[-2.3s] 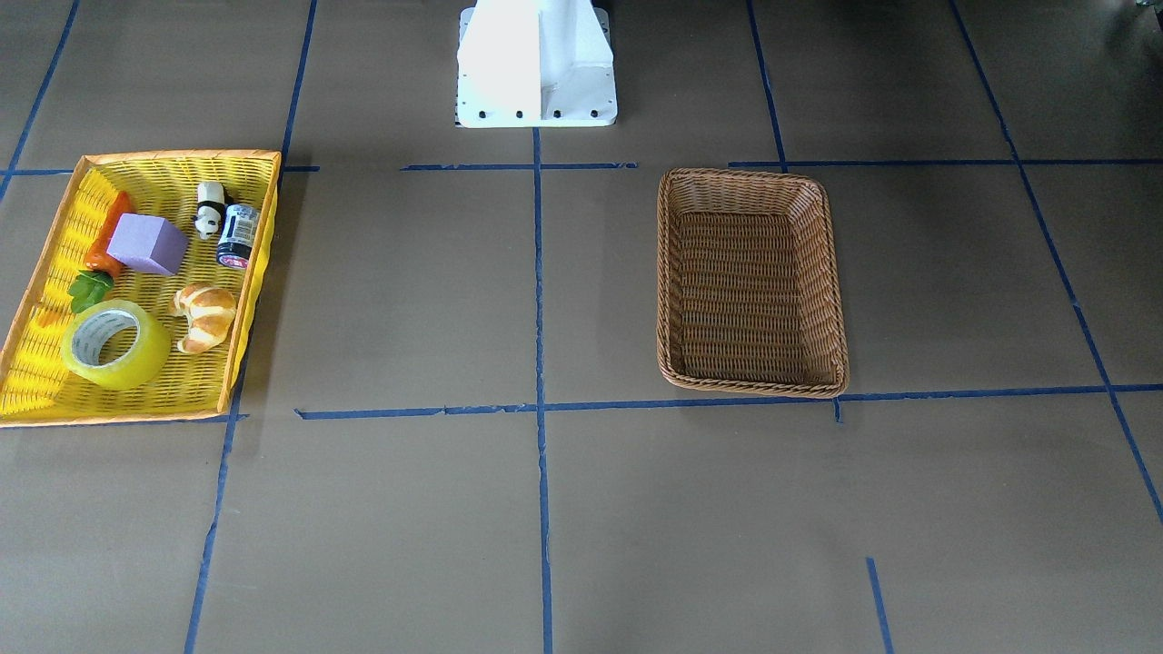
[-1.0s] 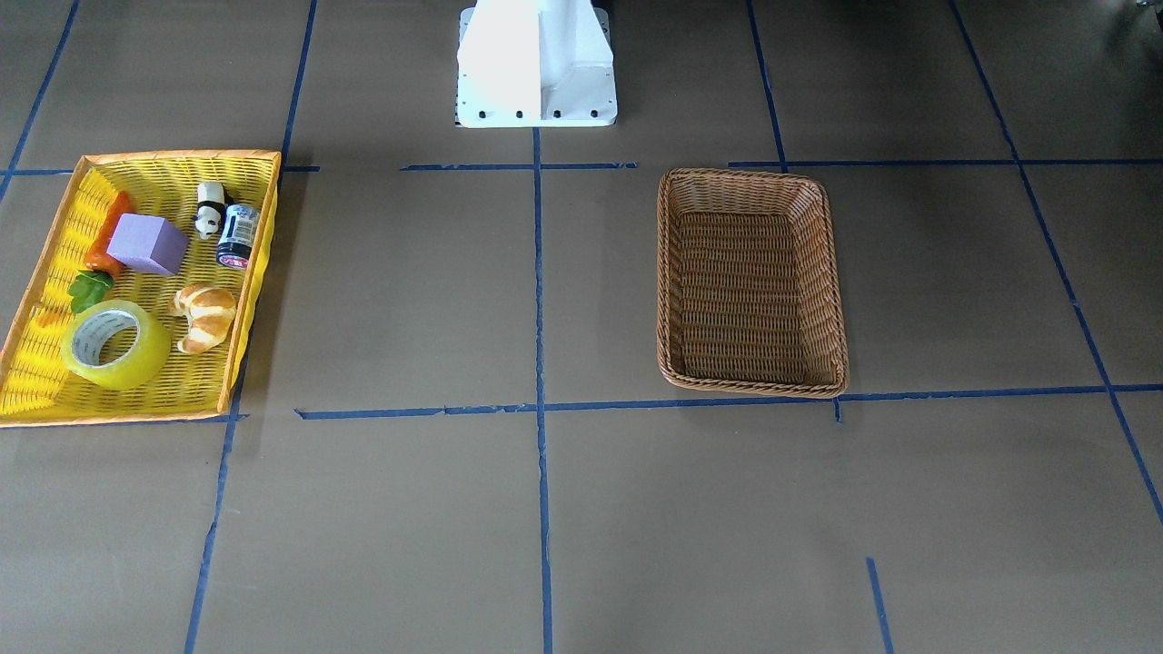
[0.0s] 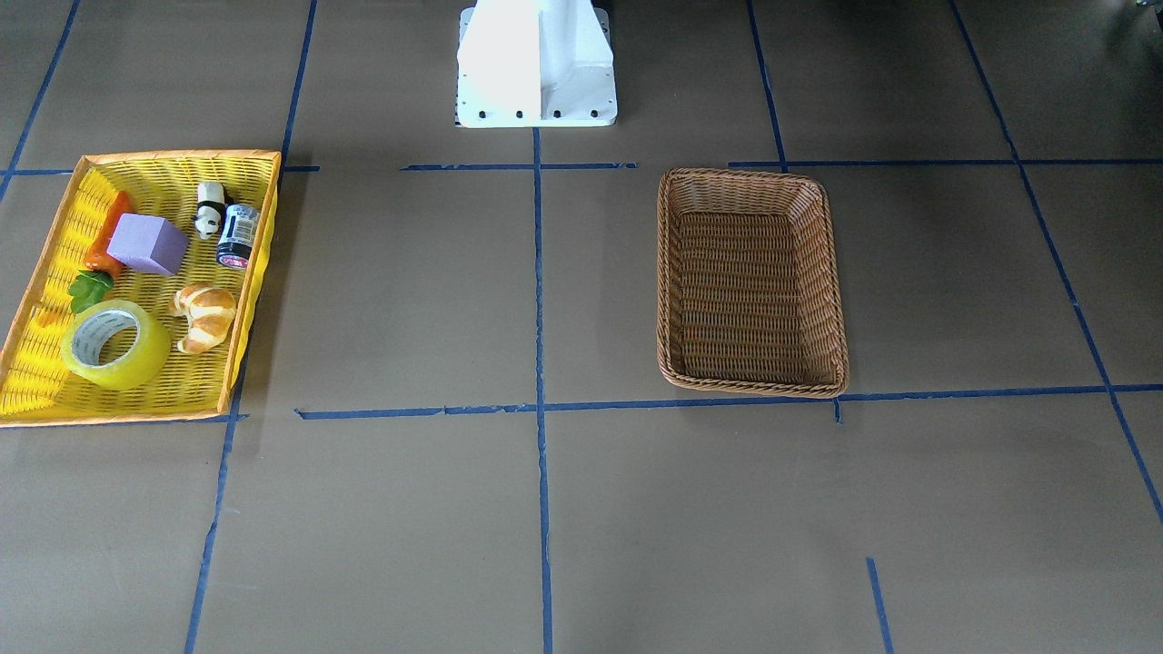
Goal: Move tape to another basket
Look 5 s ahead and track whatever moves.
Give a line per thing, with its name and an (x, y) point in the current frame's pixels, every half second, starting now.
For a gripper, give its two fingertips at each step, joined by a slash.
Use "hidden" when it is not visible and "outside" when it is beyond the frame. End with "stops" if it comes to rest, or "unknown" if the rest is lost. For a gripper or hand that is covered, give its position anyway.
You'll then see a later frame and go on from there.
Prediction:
yellow tape roll: (116, 345) (116, 345) (116, 345) (116, 345) (116, 345) (116, 345) (116, 345) (114, 344) (102, 340) (146, 329) (239, 311)
robot's right gripper: outside outside outside (35, 312)/outside (87, 333)/(17, 341) (107, 332)/(38, 341) (120, 332)/(53, 340) (126, 334)/(63, 341) (97, 342)/(82, 344) (52, 336)/(38, 338) (139, 330)/(127, 331)

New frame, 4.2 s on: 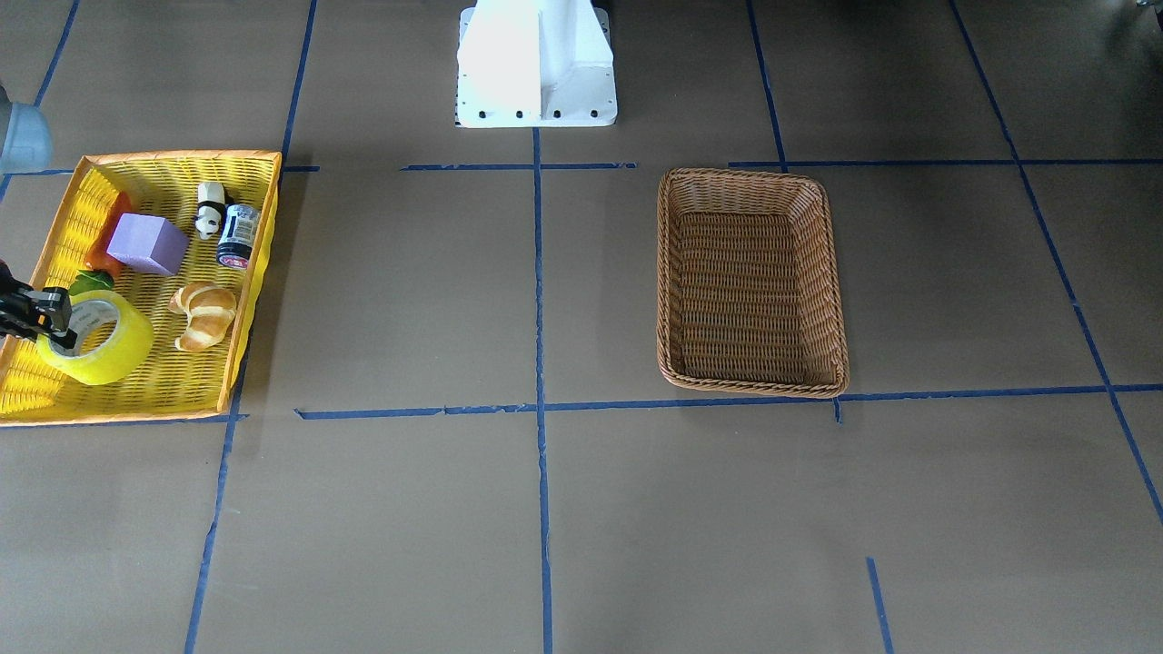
yellow tape roll: (96, 338) (189, 321) (282, 304) (362, 268) (427, 210) (479, 141) (512, 96) (536, 66) (558, 40) stops
robot's left gripper: outside outside outside (1074, 274)/(1026, 267) (913, 269)/(880, 257) (766, 216)/(760, 192) (662, 136)/(685, 108) (594, 87)/(613, 60) (572, 71)/(588, 46) (568, 63)/(583, 38) (567, 56)/(583, 30)
robot's right gripper: (72, 342)/(58, 344) (64, 332)/(50, 335) (233, 317)/(223, 319) (365, 277)/(359, 279) (427, 222)/(424, 226) (478, 153)/(476, 159) (527, 94)/(525, 101) (539, 64)/(535, 72) (547, 54)/(544, 61) (547, 61)/(543, 69) (547, 63)/(543, 70)

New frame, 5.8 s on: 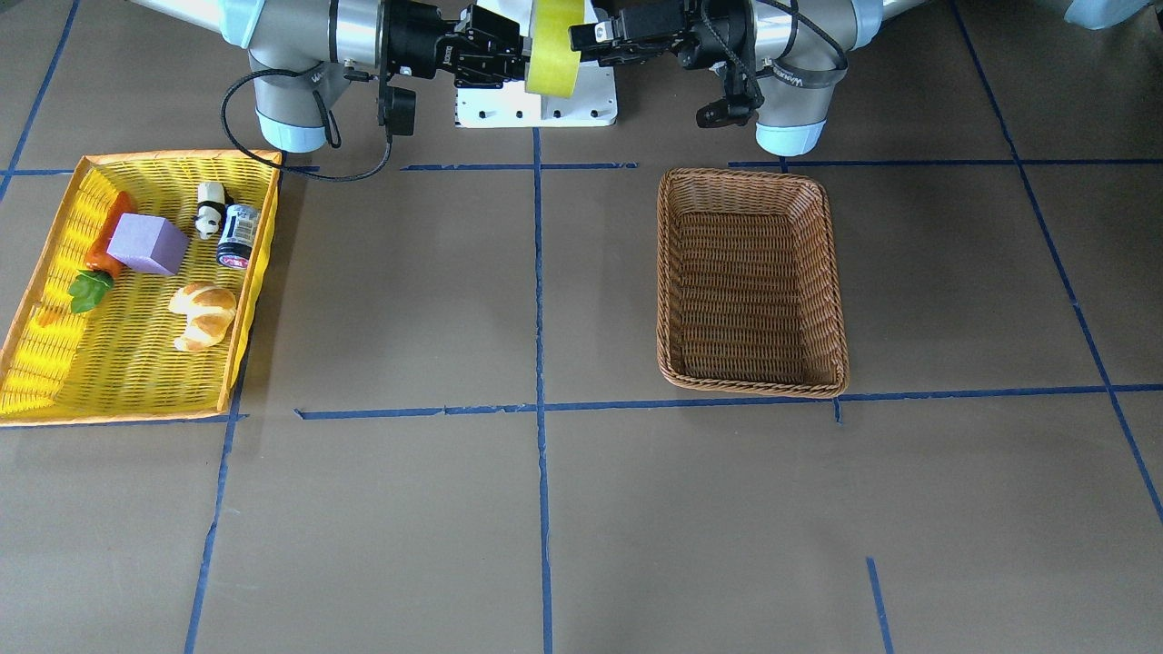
yellow tape roll: (554, 42) (552, 50) (561, 69) (597, 109) (632, 148) (660, 190) (684, 229) (711, 256) (722, 269) (734, 283) (743, 294)
robot's left gripper: (563, 53)/(573, 37) (562, 49)/(565, 44) (569, 41)/(572, 36) (616, 40)/(619, 35) (650, 115)/(652, 109) (657, 188)/(653, 183) (667, 218)/(658, 216) (701, 248)/(690, 247) (734, 276)/(722, 276) (730, 278)/(716, 278) (763, 264)/(708, 265)
robot's right gripper: (550, 54)/(541, 71) (546, 40)/(530, 76) (543, 41)/(528, 77) (537, 46)/(522, 82) (502, 110)/(482, 156) (435, 242)/(391, 279) (331, 339)/(262, 357) (165, 364)/(77, 379) (3, 338)/outside outside outside

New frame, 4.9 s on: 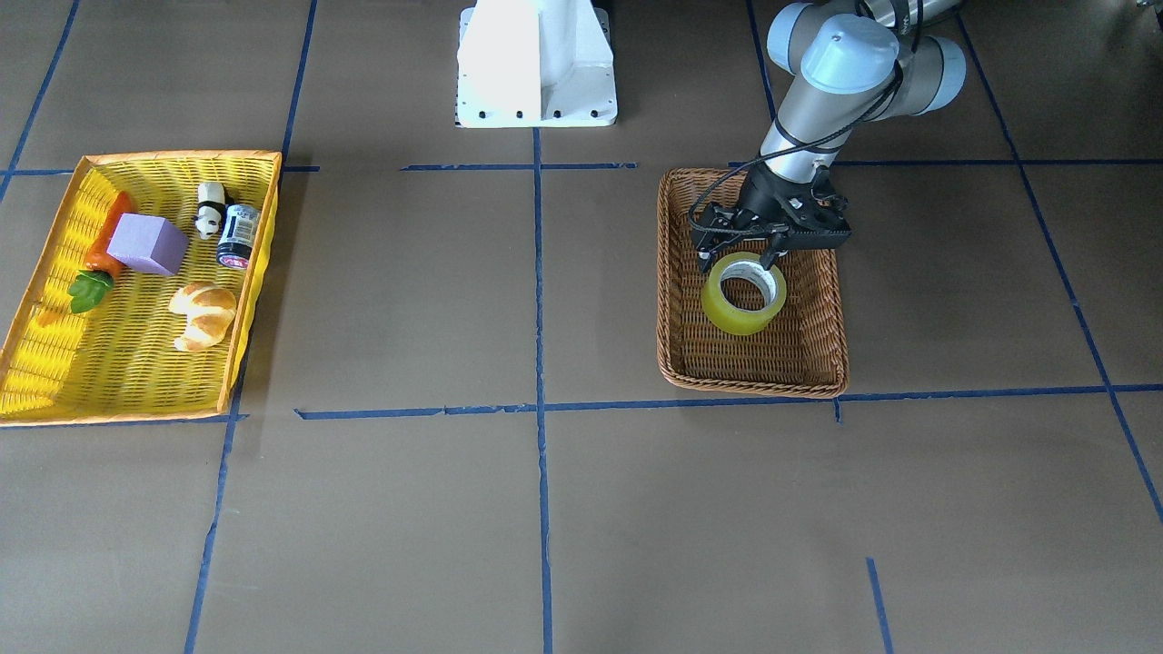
robot's left gripper: (758, 268)/(706, 269) (811, 248)/(748, 246) (970, 247)/(902, 240) outside/(1121, 248) outside outside outside stops

